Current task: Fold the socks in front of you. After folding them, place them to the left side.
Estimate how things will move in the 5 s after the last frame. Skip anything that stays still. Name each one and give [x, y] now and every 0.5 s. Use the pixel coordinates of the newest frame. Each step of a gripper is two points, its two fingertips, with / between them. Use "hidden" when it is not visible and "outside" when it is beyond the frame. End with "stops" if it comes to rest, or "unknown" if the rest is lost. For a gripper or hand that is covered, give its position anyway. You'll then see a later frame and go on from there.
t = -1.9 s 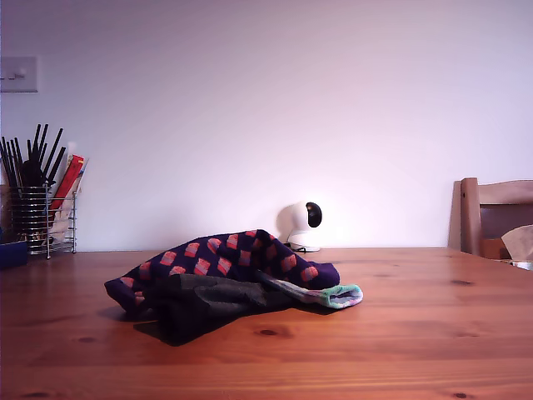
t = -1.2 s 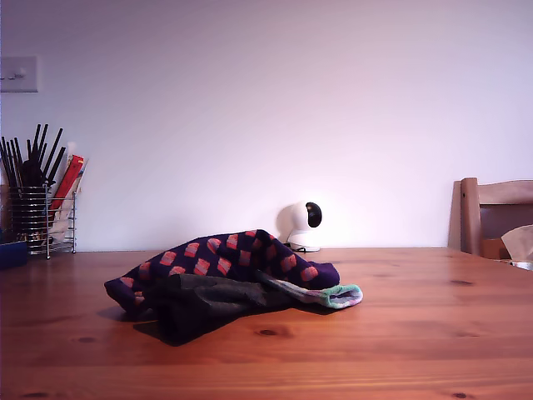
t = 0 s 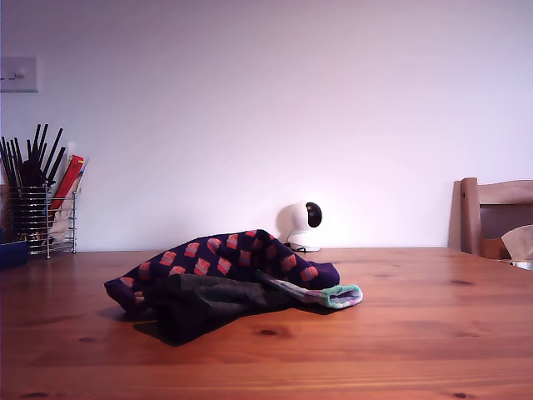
robot's left gripper: outside outside outside outside outside outside outside outside [23, 79]/[24, 78] [84, 156]/[84, 156] [112, 229]/[129, 216]
robot's right gripper: outside outside outside outside outside outside outside outside outside [422, 107]/[423, 108] [348, 167]/[367, 181]

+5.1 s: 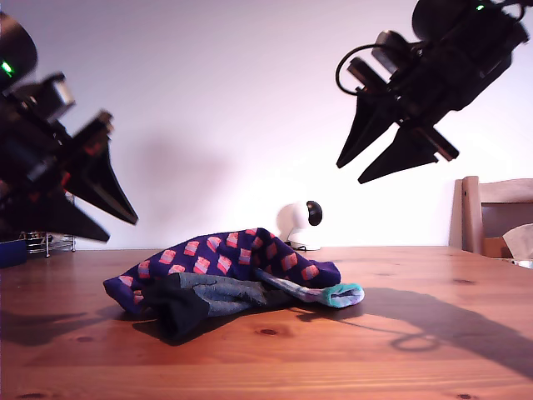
purple sock with pink squares: [222, 263] [222, 262] [222, 262] [222, 262] [221, 271] [220, 269] [220, 261] [216, 257] [207, 254] [202, 248] [198, 252]
robot's left gripper: [111, 235]/[134, 220] [110, 296]/[141, 279] [160, 233]/[167, 228] [204, 210]/[204, 210] [207, 280]/[207, 279] [207, 283]/[208, 283] [201, 297]/[201, 297] [201, 298]/[201, 297] [205, 279]/[205, 279] [198, 281]/[198, 280] [141, 245]/[141, 245]
robot's right gripper: [342, 168]/[361, 181] [328, 195]/[347, 208] [320, 227]/[338, 240] [316, 211]/[333, 223] [318, 214]/[335, 227] [312, 266]/[331, 279] [289, 212]/[289, 213] [268, 187]/[269, 187] [229, 170]/[230, 170] [203, 167]/[204, 167] [192, 169]/[193, 170]

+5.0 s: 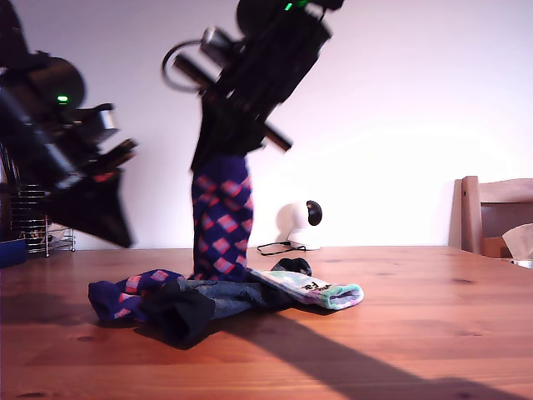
purple sock with pink squares: [198, 252] [173, 265] [167, 272] [163, 278] [166, 259] [168, 263] [168, 266] [166, 266] [163, 273] stops
robot's left gripper: [141, 245]/[141, 245] [67, 197]/[68, 197] [59, 186]/[59, 186] [64, 184]/[64, 184] [68, 182]/[68, 182] [78, 175]/[79, 174] [88, 171]/[88, 171] [86, 170]/[86, 170] [83, 170]/[84, 170] [112, 221]/[117, 218] [127, 240]/[153, 221]
robot's right gripper: [192, 169]/[193, 170] [133, 226]/[134, 226] [103, 278]/[104, 279] [77, 279]/[109, 291] [89, 206]/[119, 222] [93, 219]/[130, 236] [87, 239]/[131, 249] [81, 208]/[127, 216] [85, 177]/[130, 188] [213, 179]/[224, 182] [202, 198]/[203, 198]

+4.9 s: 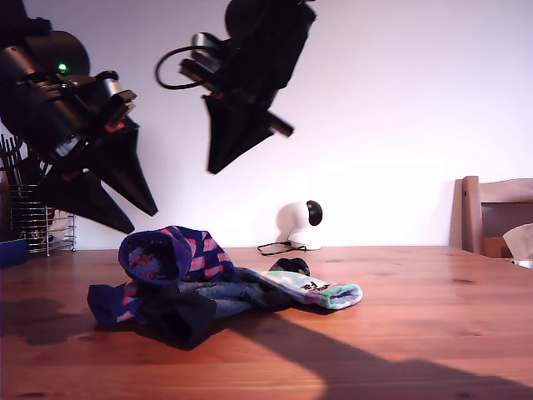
purple sock with pink squares: [163, 273] [166, 274] [165, 274] [159, 271] [153, 268] [154, 271] [151, 281] [146, 293] stops
robot's left gripper: [130, 235]/[154, 216] [134, 256]/[159, 248] [124, 261]/[129, 264] [96, 255]/[96, 256] [72, 251]/[72, 251] [74, 257]/[75, 258] [93, 261]/[93, 261] [63, 309]/[63, 309] [55, 264]/[55, 265] [103, 205]/[103, 205] [140, 243]/[142, 241]
robot's right gripper: [205, 179]/[206, 179] [211, 239]/[212, 239] [206, 236]/[207, 236] [195, 235]/[195, 235] [193, 233]/[194, 234] [192, 233]/[192, 233] [183, 260]/[184, 260] [184, 285]/[185, 285] [183, 297]/[183, 297] [183, 297]/[183, 297] [189, 297]/[190, 297]

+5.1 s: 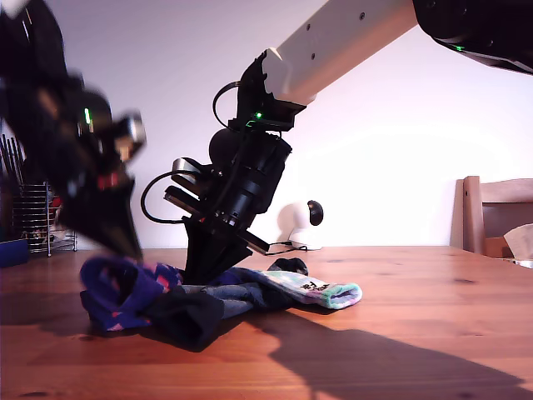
purple sock with pink squares: [147, 291] [149, 293] [149, 292] [147, 291] [145, 291] [139, 289] [130, 288] [129, 288] [129, 288] stops
gray and black sock: [224, 302] [224, 302] [224, 302] [222, 303] [220, 303] [215, 303] [204, 302] [201, 302] [200, 302] [197, 301] [195, 300]
pastel tie-dye sock: [297, 286] [297, 286] [297, 286] [294, 286] [293, 286] [289, 286] [280, 287] [279, 286] [278, 286] [273, 285] [269, 284]
robot's left gripper: [140, 269]/[140, 269] [135, 308]/[135, 308] [126, 318]/[126, 318] [120, 319]/[120, 319] [116, 318]/[116, 318] [116, 318]/[116, 318] [100, 314]/[100, 314] stops
robot's right gripper: [190, 297]/[191, 297] [191, 295]/[191, 296] [201, 268]/[216, 271] [201, 268]/[219, 273] [205, 271]/[221, 277] [202, 268]/[217, 274] [204, 265]/[217, 271] [184, 262]/[197, 266] [184, 262]/[196, 266] [187, 276]/[199, 280] [188, 279]/[189, 279]

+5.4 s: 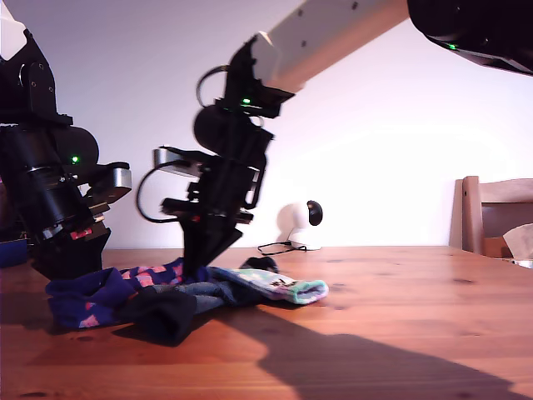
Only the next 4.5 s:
purple sock with pink squares: [123, 290] [130, 290] [158, 290] [178, 287] [185, 283] stops
gray and black sock: [192, 299] [193, 295] [220, 293] [240, 292] [247, 293] stops
pastel tie-dye sock: [265, 283] [259, 280] [273, 277] [288, 276] [294, 277] stops
robot's left gripper: [97, 317]/[97, 317] [95, 319]/[95, 319] [132, 311]/[133, 311] [159, 310]/[159, 309] stops
robot's right gripper: [189, 280]/[190, 280] [194, 270]/[195, 270] [219, 270]/[220, 270] [248, 279]/[259, 276] [253, 244]/[271, 244] [271, 248]/[292, 247] [230, 231]/[253, 243] [237, 234]/[264, 244] [231, 235]/[259, 247] [232, 255]/[260, 267]

